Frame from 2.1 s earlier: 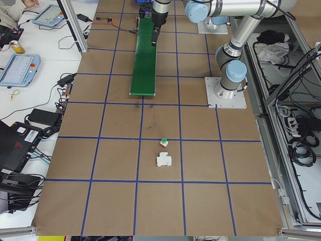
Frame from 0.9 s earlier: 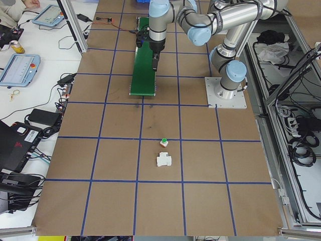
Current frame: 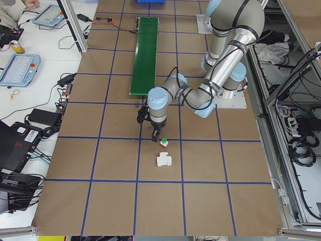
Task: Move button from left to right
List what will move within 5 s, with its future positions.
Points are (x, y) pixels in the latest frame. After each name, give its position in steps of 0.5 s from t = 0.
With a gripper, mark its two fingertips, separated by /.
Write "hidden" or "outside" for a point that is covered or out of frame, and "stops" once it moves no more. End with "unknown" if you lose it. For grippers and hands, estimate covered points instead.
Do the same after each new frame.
green push button with white base: (164, 143) (164, 143) (164, 143) (164, 143) (164, 143) (164, 143) (164, 140) (162, 130) (153, 105) (147, 87) (143, 80)
robot's left gripper: (157, 140)/(161, 126) (157, 143)/(164, 130) (158, 145)/(166, 132) (159, 146)/(167, 133) (163, 147)/(169, 136) (166, 142)/(166, 142) (165, 142)/(165, 142) (164, 130)/(164, 130) (154, 105)/(154, 105) (147, 86)/(147, 86) (144, 80)/(144, 80)

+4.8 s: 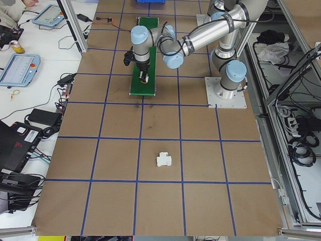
green push button with white base: (144, 79) (141, 83) (139, 84) (140, 85) (140, 83) (141, 77) (142, 71) (142, 65) (143, 60) (143, 55) (144, 48)
robot's left gripper: (145, 80)/(145, 80) (140, 84)/(140, 84) (140, 86)/(140, 86) (140, 87)/(140, 86) (139, 90)/(142, 79) (141, 74)/(144, 64) (154, 58)/(155, 47) (156, 56)/(157, 46) stops
robot's right gripper: outside outside outside outside outside outside outside (146, 5)/outside (146, 21)/(144, 15) (147, 23)/(145, 18) (146, 25)/(146, 22)

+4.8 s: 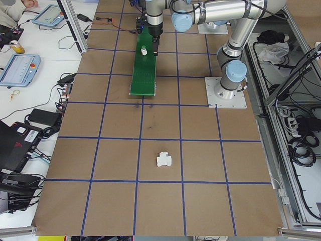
green push button with white base: (144, 50) (144, 44) (145, 39) (145, 35) (146, 31) (146, 28) hidden hidden hidden hidden hidden
robot's left gripper: (156, 56)/(158, 46) (156, 56)/(157, 46) (155, 55)/(157, 45) (155, 55)/(157, 45) (155, 55)/(156, 46) (153, 54)/(154, 44) (153, 53)/(155, 43) (153, 53)/(155, 43) (153, 53)/(154, 43) (155, 46)/(157, 37) (156, 46)/(158, 36)
robot's right gripper: (146, 25)/(146, 21) (146, 25)/(146, 22) (144, 26)/(145, 23) (145, 28)/(146, 25) (147, 29)/(146, 25) (148, 28)/(147, 26) (146, 22)/(146, 22) (142, 4)/(142, 4) outside outside outside

